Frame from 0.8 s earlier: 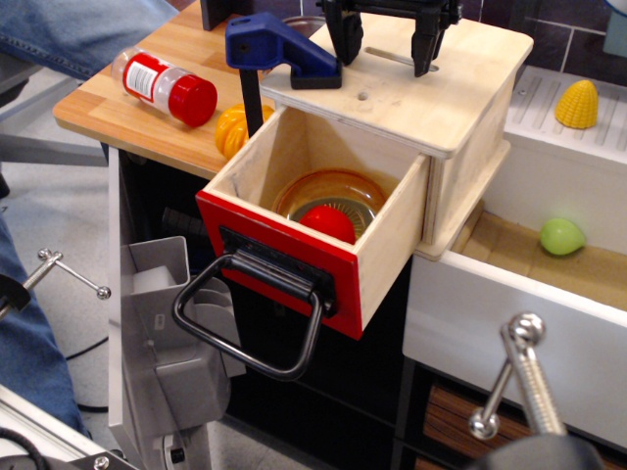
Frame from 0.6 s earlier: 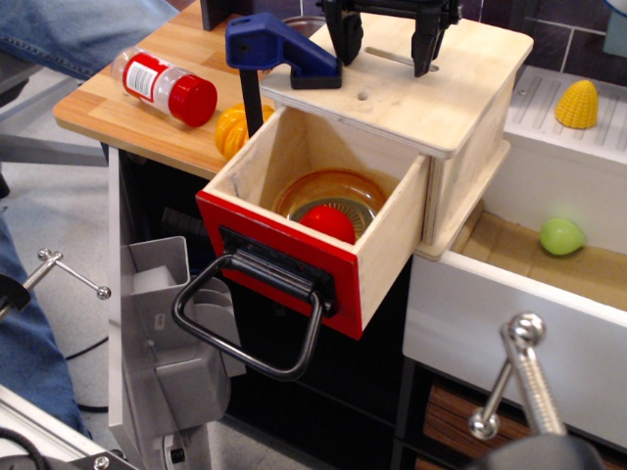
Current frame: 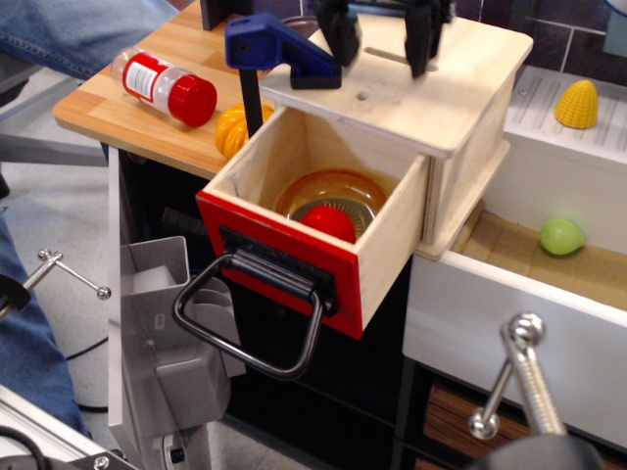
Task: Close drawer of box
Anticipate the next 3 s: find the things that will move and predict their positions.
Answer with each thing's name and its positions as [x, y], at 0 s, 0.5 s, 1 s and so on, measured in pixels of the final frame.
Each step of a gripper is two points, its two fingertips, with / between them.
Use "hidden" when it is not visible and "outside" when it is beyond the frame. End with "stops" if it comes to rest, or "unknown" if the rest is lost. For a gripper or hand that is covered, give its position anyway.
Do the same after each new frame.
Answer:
wooden drawer with red front and black handle: [312, 225] [312, 225] [312, 225] [312, 225] [321, 213] [346, 181] [370, 150]
black robot gripper: [346, 66]/[417, 77] [303, 127]/[378, 149] [241, 164]/[314, 193] [188, 214]/[259, 250] [192, 259]/[263, 294] [229, 219]/[300, 252] [266, 179]/[336, 210]

